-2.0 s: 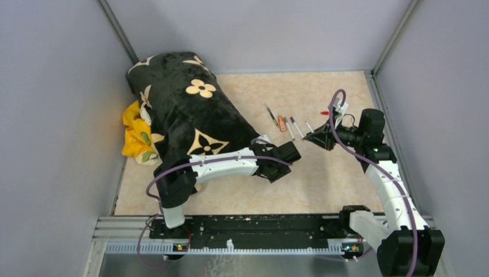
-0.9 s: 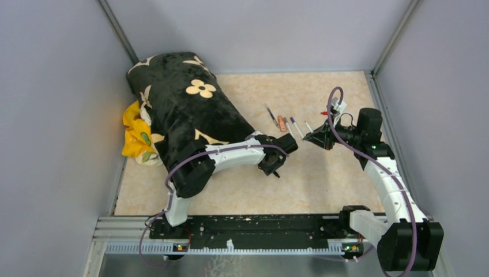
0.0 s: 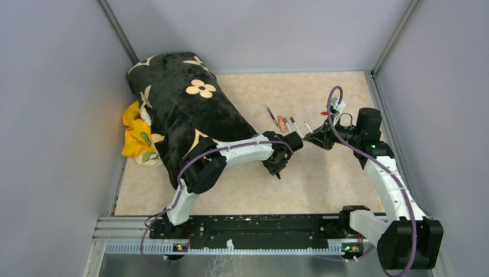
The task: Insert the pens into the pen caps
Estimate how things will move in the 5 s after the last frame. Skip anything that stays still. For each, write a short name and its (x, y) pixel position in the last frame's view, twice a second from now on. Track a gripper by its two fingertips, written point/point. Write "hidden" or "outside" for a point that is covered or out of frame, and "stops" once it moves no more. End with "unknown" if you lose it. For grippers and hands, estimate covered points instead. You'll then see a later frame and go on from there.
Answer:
black pen cap: (278, 176) (278, 177) (277, 178) (274, 174) (275, 153) (281, 129) (283, 120) (286, 119) stops
white pen with black tip: (309, 129) (309, 129) (309, 129) (308, 130) (306, 134) (306, 136) (298, 137) (297, 134) stops
robot's left gripper: (275, 173)/(277, 171) (274, 176)/(278, 173) (275, 177)/(276, 176) (272, 171)/(274, 171) (275, 149)/(276, 150) (280, 125)/(281, 126) (281, 117)/(282, 117) (285, 117)/(286, 117) stops
robot's right gripper: (305, 136)/(306, 136) (305, 136)/(306, 136) (305, 136)/(306, 135) (303, 139)/(303, 138) (301, 141)/(301, 140) (299, 144)/(299, 143) (291, 145)/(291, 145) (290, 142)/(290, 142) stops

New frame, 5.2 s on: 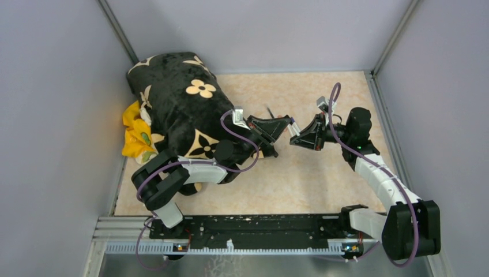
black pen cap: (288, 119) (288, 119) (288, 119) (288, 119) (288, 119) (290, 121) (291, 122) (293, 126) (294, 131) (301, 128) (310, 123)
white pen with black tip: (295, 132) (296, 132) (296, 132) (295, 131) (295, 130) (295, 130) (296, 130) (298, 135) (298, 137) (305, 134) (314, 129)
robot's left gripper: (289, 118)/(290, 118) (289, 118)/(289, 118) (288, 118)/(289, 119) (288, 118)/(289, 119) (288, 119)/(289, 119) (289, 119)/(290, 119) (291, 121)/(291, 122) (295, 126)/(296, 126) (295, 134)/(295, 134) (272, 136)/(284, 149) (253, 129)/(273, 143)
robot's right gripper: (290, 141)/(290, 140) (290, 142)/(290, 141) (290, 142)/(290, 141) (290, 140)/(290, 139) (290, 140)/(290, 139) (290, 140)/(290, 140) (290, 140)/(290, 139) (292, 142)/(292, 142) (294, 150)/(294, 149) (300, 143)/(300, 142) (313, 138)/(314, 137)

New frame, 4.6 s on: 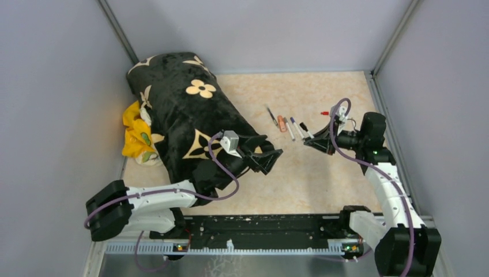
black pen cap: (303, 126) (312, 122) (315, 125) (316, 128) (308, 138) (304, 142) stops
white pen with black tip: (308, 132) (316, 129) (318, 132) (319, 135) (312, 145) (309, 149) stops
robot's left gripper: (267, 136)/(282, 149) (253, 128)/(273, 141) (242, 129)/(264, 138) (245, 131)/(266, 140) (245, 131)/(266, 140) (245, 131)/(266, 139) (243, 131)/(265, 139) (242, 132)/(264, 140) (242, 132)/(263, 140) (242, 132)/(263, 140) (254, 136)/(273, 149)
robot's right gripper: (304, 140)/(305, 139) (314, 138)/(315, 137) (315, 139)/(316, 139) (317, 144)/(318, 144) (314, 145)/(319, 145) (329, 135)/(337, 134) (346, 130)/(355, 129) (352, 131)/(358, 131) (353, 131)/(357, 131) (354, 131)/(354, 131) (347, 133)/(347, 133)

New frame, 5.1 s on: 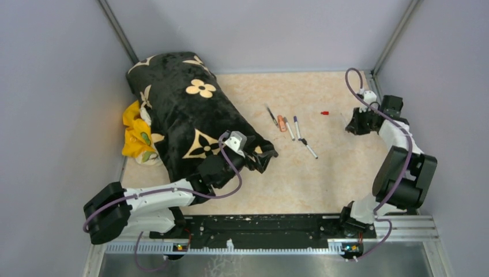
white pen with red tip: (345, 122) (329, 116) (306, 127) (299, 131) (295, 134) (291, 136) (276, 147) (263, 155) (250, 163) stops
robot's left gripper: (256, 137)/(274, 150) (264, 144)/(277, 156) (270, 137)/(281, 151) (281, 128)/(293, 136) (290, 128)/(297, 133) (295, 132)/(295, 132) (277, 141)/(277, 141) (256, 156)/(256, 156) (252, 158)/(252, 158) stops
robot's right gripper: (347, 129)/(347, 129) (332, 123)/(332, 123) (309, 134)/(309, 133) (303, 138)/(303, 138) (298, 142)/(298, 141) (296, 142)/(296, 142) (296, 147)/(298, 138) (307, 122)/(315, 113) (324, 120)/(325, 108) stops

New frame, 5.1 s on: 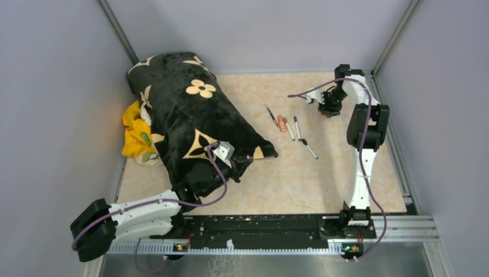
white pen with red tip: (249, 163) (249, 163) (249, 163) (249, 163) (248, 163) (245, 164) (240, 167) (242, 168) (248, 163) (261, 153) (273, 145)
red pen cap: (325, 113) (325, 113) (324, 114) (323, 115) (313, 125) (297, 147) (285, 172) stops
robot's left gripper: (252, 159)/(252, 159) (252, 159)/(252, 159) (252, 159)/(252, 159) (252, 159)/(252, 159) (251, 157)/(251, 157) (247, 158)/(247, 158) (241, 163)/(241, 163) (243, 163)/(243, 163) (249, 160)/(249, 160) (267, 145)/(267, 145) (274, 141)/(274, 141)
robot's right gripper: (327, 117)/(326, 110) (328, 117)/(327, 113) (327, 118)/(326, 114) (324, 119)/(324, 116) (321, 122)/(321, 121) (291, 153)/(291, 152) (287, 174)/(288, 172) (284, 174)/(288, 168) (274, 172)/(272, 158) (267, 170)/(264, 156) (264, 161)/(263, 157)

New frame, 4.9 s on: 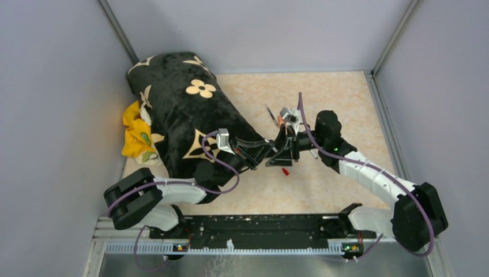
white pen with red tip: (271, 145) (278, 144) (284, 142) (299, 136) (308, 132) (316, 127) (319, 126) (321, 125) (321, 125) (319, 128) (312, 134)
red pen cap: (286, 171) (286, 171) (286, 171) (286, 171) hidden hidden hidden hidden hidden hidden (276, 133)
robot's left gripper: (274, 142)/(274, 142) (275, 142)/(275, 142) (261, 136)/(268, 145) (268, 155)/(279, 164) (279, 161)/(277, 180) (291, 161)/(287, 173) (290, 168)/(286, 177) (289, 171)/(286, 176) (286, 173)/(286, 173) (283, 166)/(283, 166) (278, 135)/(278, 135)
robot's right gripper: (265, 163)/(263, 157) (264, 159)/(264, 158) (277, 153)/(277, 152) (293, 144)/(294, 143) (300, 140)/(300, 139) (309, 134)/(310, 133) (311, 134)/(312, 133) (313, 133)/(313, 132) (313, 133)/(313, 132) (311, 134)/(312, 133) (302, 142)/(302, 141)

